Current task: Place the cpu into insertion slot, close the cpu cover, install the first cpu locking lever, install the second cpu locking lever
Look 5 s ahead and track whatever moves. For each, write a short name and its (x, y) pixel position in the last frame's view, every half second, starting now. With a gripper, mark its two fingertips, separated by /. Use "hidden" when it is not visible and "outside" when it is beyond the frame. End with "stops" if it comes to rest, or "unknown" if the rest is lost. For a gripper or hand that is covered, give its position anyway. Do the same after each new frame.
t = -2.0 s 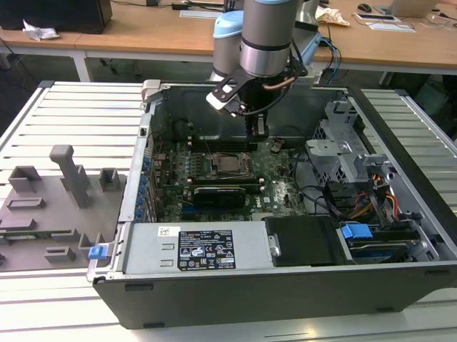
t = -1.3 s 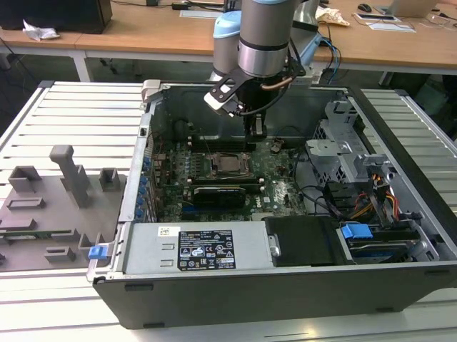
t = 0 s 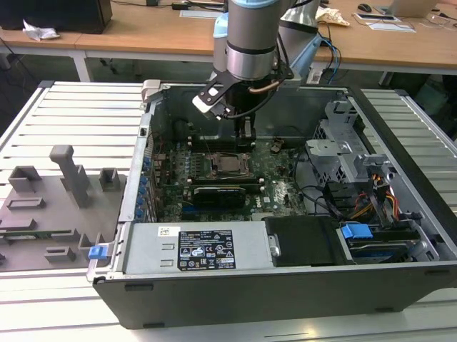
metal cpu cover: (243, 162) (243, 162) (243, 162) (243, 162) (243, 162) (240, 162) (236, 161) (233, 163) stops
gripper: (241, 152)/(241, 152) (238, 155)/(238, 155) (237, 156)/(237, 155) (237, 156)/(236, 156) (236, 157)/(236, 157) (233, 159)/(233, 158) (227, 161)/(227, 160) (222, 162)/(222, 162) stops

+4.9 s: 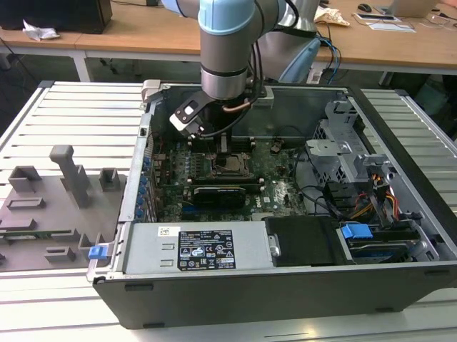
gripper: (221, 165)/(221, 164) (226, 164)/(226, 164) (228, 164)/(228, 164) stops

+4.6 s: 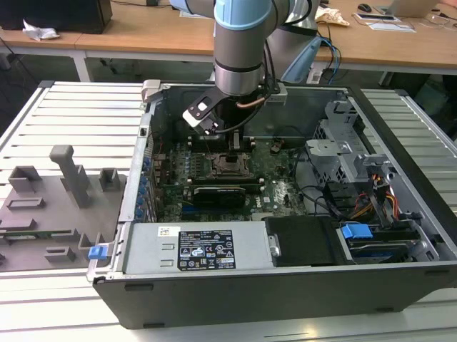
gripper: (231, 162)/(231, 162) (231, 162)/(231, 162) (231, 162)/(231, 161) (231, 162)/(231, 161) (231, 161)/(231, 161) (231, 159)/(231, 158) (232, 156)/(232, 156) (232, 153)/(232, 152) stops

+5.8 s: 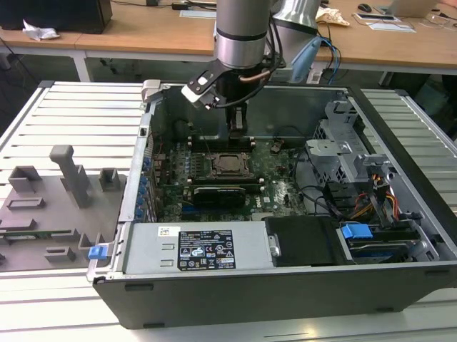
gripper: (233, 146)/(233, 145) (233, 143)/(233, 143) (234, 140)/(233, 140) (235, 137)/(235, 136) stops

